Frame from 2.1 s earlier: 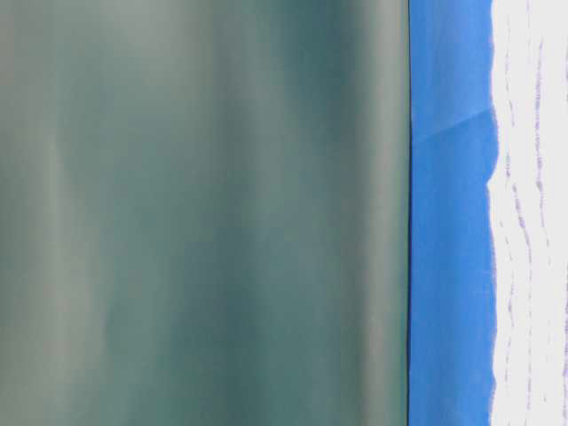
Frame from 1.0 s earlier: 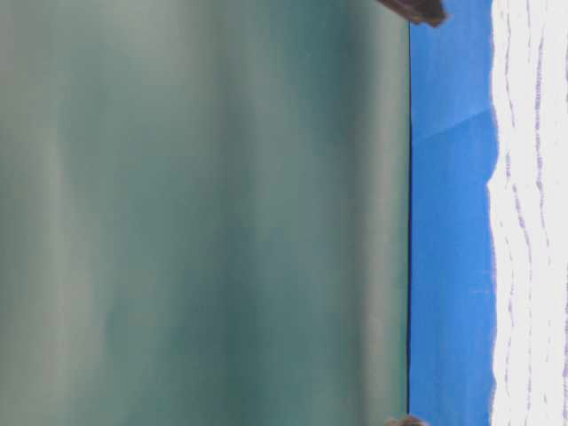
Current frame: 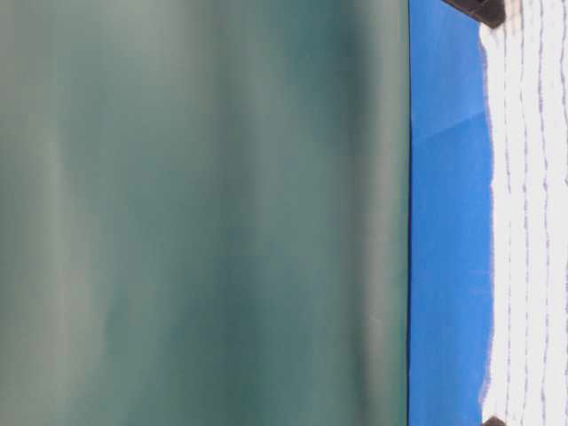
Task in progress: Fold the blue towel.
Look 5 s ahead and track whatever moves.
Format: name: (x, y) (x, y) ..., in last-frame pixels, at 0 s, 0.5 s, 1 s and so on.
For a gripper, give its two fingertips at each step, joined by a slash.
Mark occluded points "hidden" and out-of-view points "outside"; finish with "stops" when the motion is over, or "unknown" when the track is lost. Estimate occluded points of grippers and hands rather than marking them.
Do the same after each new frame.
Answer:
white towel with blue stripes: (531, 211) (528, 211) (521, 212) (505, 209) (516, 252) (543, 325) (564, 382) hidden hidden hidden hidden
right gripper: (498, 24)/(493, 24) (484, 27)/(479, 27) (463, 22)/(458, 23) outside outside outside outside outside outside outside outside
left gripper: (497, 420)/(493, 419) (490, 406)/(485, 404) (469, 399)/(463, 396) outside outside outside outside outside outside outside outside

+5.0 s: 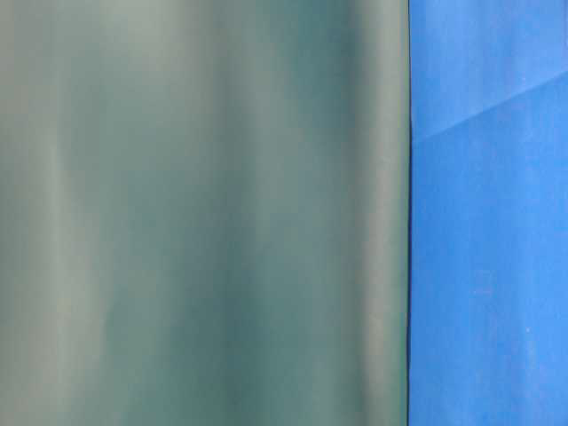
white towel with blue stripes: hidden (538, 141) (494, 205) (479, 202) (453, 81) (461, 37) (488, 85) (490, 153) (501, 187) (512, 208) (512, 208)
right gripper: outside outside outside (369, 33)/(365, 35) (319, 58)/(314, 59) outside (357, 138)/(353, 140) (381, 185)/(377, 188) (395, 217)/(395, 216) (377, 201)/(381, 196) (309, 146)/(314, 141)
left gripper: outside outside outside (446, 306)/(438, 301) (426, 50)/(416, 45) (398, 0)/(386, 0) (495, 35)/(484, 32) (559, 130)/(553, 126) (566, 198)/(563, 193) (498, 267)/(480, 264) (323, 351)/(291, 359)

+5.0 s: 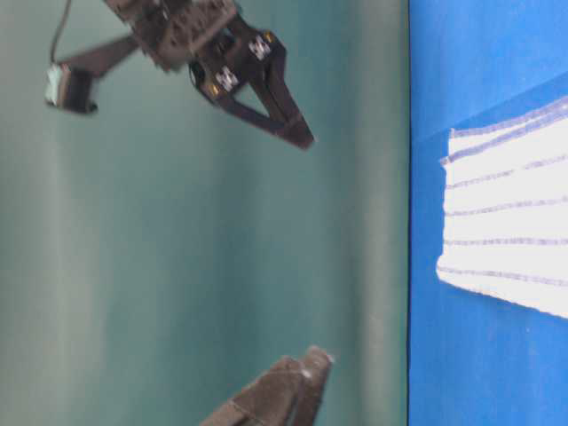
white towel with blue stripes: (512, 208) (512, 208) (512, 208) (512, 208) (512, 208) (510, 208) (501, 209) (490, 208) (482, 203) (486, 198) (505, 195)
right gripper: (308, 146)/(312, 141) (345, 147)/(350, 143) (382, 149)/(387, 144) (419, 151)/(424, 146) (457, 168)/(445, 137) (457, 164)/(453, 153) (437, 162)/(436, 159) (415, 158)/(414, 155) (408, 136)/(407, 132) (437, 110)/(436, 105) (480, 101)/(480, 88)
left gripper: (321, 352)/(289, 360) (356, 325)/(331, 329) (390, 297)/(372, 297) (425, 269)/(413, 266) (457, 257)/(448, 254) (457, 261)/(452, 258) (434, 260)/(430, 257) (411, 255)/(406, 252) (402, 259)/(396, 256) (428, 278)/(419, 274) (484, 295)/(476, 289)

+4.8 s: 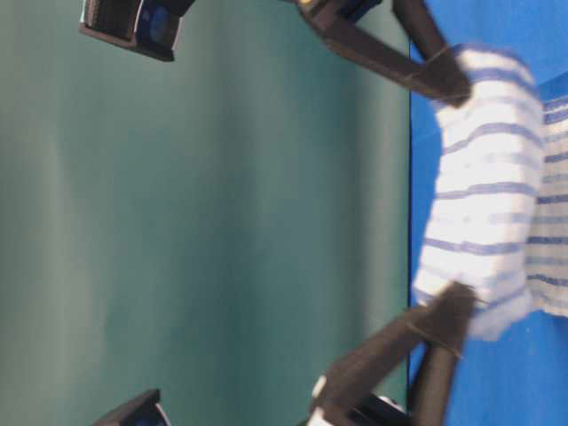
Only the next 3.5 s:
white towel with blue stripes: (497, 193) (516, 197) (535, 200) (547, 202) stops
right gripper: (464, 99)/(463, 93) (504, 104)/(504, 81) (544, 108)/(544, 69) (516, 93)/(517, 52) (385, 49)/(390, 28) (275, 12)/(284, 7) outside outside
left gripper: (469, 290)/(459, 285) (507, 303)/(501, 294) (545, 316)/(543, 303) (566, 324)/(566, 309) outside outside outside outside

